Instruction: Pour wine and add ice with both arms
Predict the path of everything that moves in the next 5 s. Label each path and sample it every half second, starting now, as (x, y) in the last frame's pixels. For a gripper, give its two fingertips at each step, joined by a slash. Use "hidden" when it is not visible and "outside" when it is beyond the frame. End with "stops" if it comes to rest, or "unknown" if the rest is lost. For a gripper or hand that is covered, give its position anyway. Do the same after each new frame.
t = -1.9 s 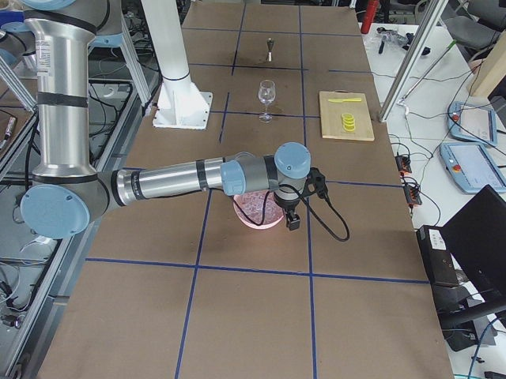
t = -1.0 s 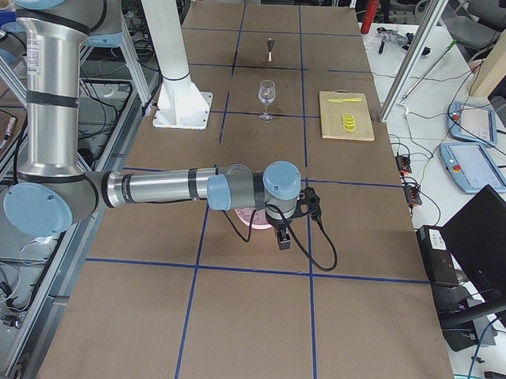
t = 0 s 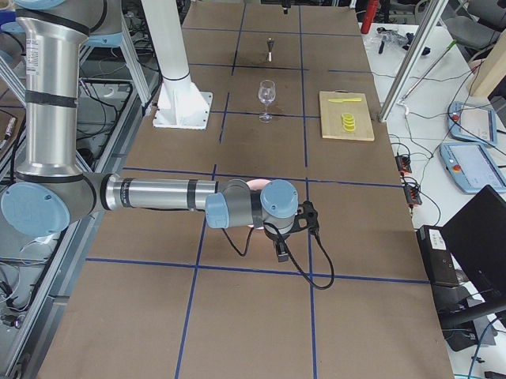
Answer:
robot's left gripper: (288, 17)/(284, 22) (281, 22)/(276, 28) (269, 32)/(265, 39) (255, 42)/(252, 49) (256, 48)/(256, 55) (266, 43)/(267, 50) (269, 47)/(270, 54) (272, 48)/(273, 55) (273, 50)/(274, 56) (275, 51)/(275, 53) (276, 50)/(276, 52)
robot's right gripper: (275, 224)/(280, 251) (279, 211)/(283, 238) (277, 202)/(282, 228) (275, 200)/(279, 227) (272, 198)/(275, 225) (271, 195)/(274, 222) (269, 196)/(272, 223) stops

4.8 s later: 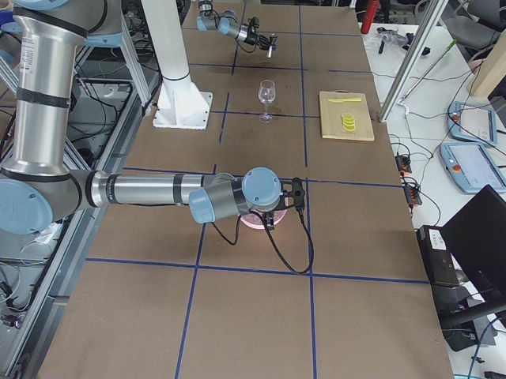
steel jigger: (271, 46) (273, 50) (271, 54) (270, 57) (267, 60) (263, 62) (262, 64) (263, 65) (266, 66) stops
robot's left gripper: (275, 49)/(276, 51) (277, 54)/(277, 56) (279, 59)/(278, 60) (277, 62)/(276, 63) (272, 65)/(271, 67) (269, 66)/(268, 69) (268, 69)/(266, 72) (270, 70)/(268, 74) (275, 69)/(272, 74) stops

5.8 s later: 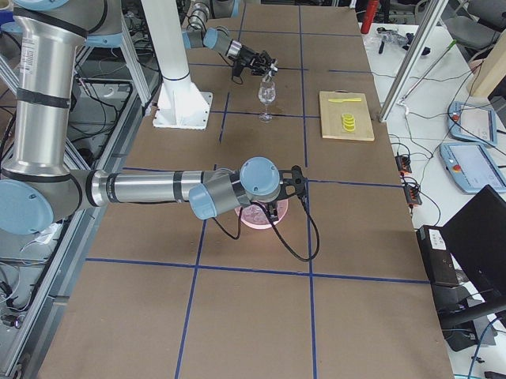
steel jigger: (271, 69) (274, 62) (276, 55) (279, 48) (278, 46) (277, 44) (276, 42) (276, 40) (275, 43) stops
robot's left gripper: (277, 72)/(275, 75) (280, 69)/(278, 73) (283, 60)/(281, 64) (284, 53)/(282, 57) (283, 50)/(282, 53) (280, 48)/(280, 50) (280, 44)/(281, 46) (281, 44)/(281, 46) (280, 46)/(280, 48) (278, 49)/(278, 51) (277, 50)/(277, 52)
robot's right gripper: (268, 185)/(273, 211) (268, 185)/(273, 211) (270, 180)/(274, 206) (271, 181)/(274, 206) (273, 182)/(276, 207) (275, 180)/(277, 204) stops

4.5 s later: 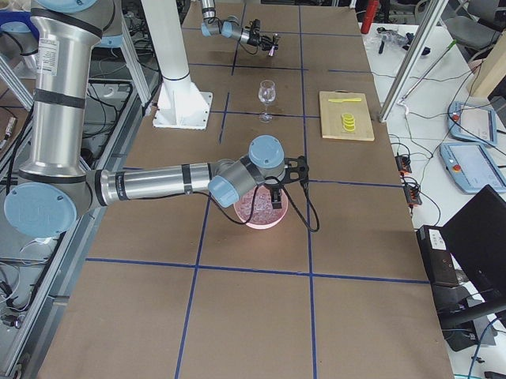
robot's left gripper: (278, 49)/(278, 51) (277, 50)/(277, 52) (277, 51)/(277, 53) (275, 50)/(275, 56) (272, 46)/(271, 54) (263, 47)/(260, 56) (260, 42)/(255, 51) (267, 30)/(259, 38) (265, 30)/(257, 36) (264, 29)/(256, 34) (266, 26)/(257, 32)
robot's right gripper: (276, 178)/(278, 202) (276, 176)/(278, 201) (276, 176)/(278, 200) (276, 176)/(278, 200) (276, 176)/(278, 200) (276, 175)/(278, 200) (271, 176)/(271, 200) (260, 187)/(258, 209) (255, 194)/(251, 214) (258, 197)/(255, 212) (260, 202)/(259, 208)

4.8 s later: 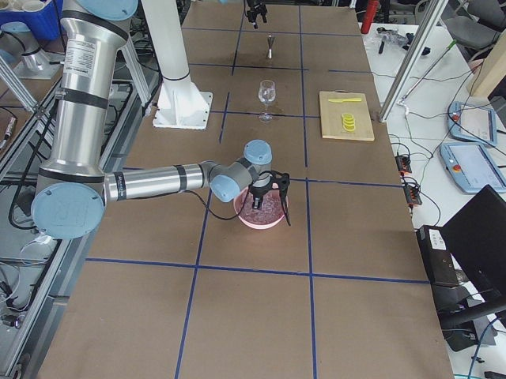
clear ice cube: (256, 210) (262, 187) (268, 165) (266, 131) (263, 94) (261, 78) (262, 82) (264, 87) (265, 92) (266, 96) (267, 100)
robot's left gripper: (265, 27)/(257, 32) (266, 23)/(259, 29) (271, 23)/(265, 27) (280, 23)/(276, 28) (295, 14)/(290, 21) (296, 5)/(291, 12) outside/(291, 4) stops
robot's right gripper: (260, 199)/(258, 210) (262, 197)/(261, 203) (271, 163)/(270, 168) (273, 121)/(272, 127) (268, 84)/(266, 89) (266, 75)/(264, 79) (266, 78)/(265, 83) (269, 78)/(265, 86) (277, 90)/(270, 106) (289, 129)/(287, 148) (293, 179)/(296, 201)

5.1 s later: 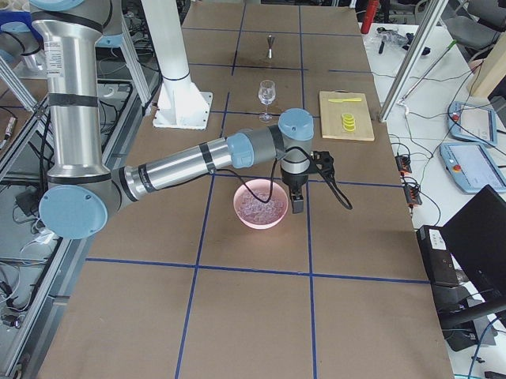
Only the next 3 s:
robot's left gripper: outside/(286, 4) outside/(285, 5) outside/(285, 5) outside/(279, 6) (277, 2)/(274, 8) stops
robot's right gripper: (291, 187)/(296, 210) (284, 214)/(292, 239) (283, 215)/(291, 240) (282, 216)/(290, 241) (285, 215)/(289, 241) (285, 214)/(286, 240) (285, 210)/(286, 236)

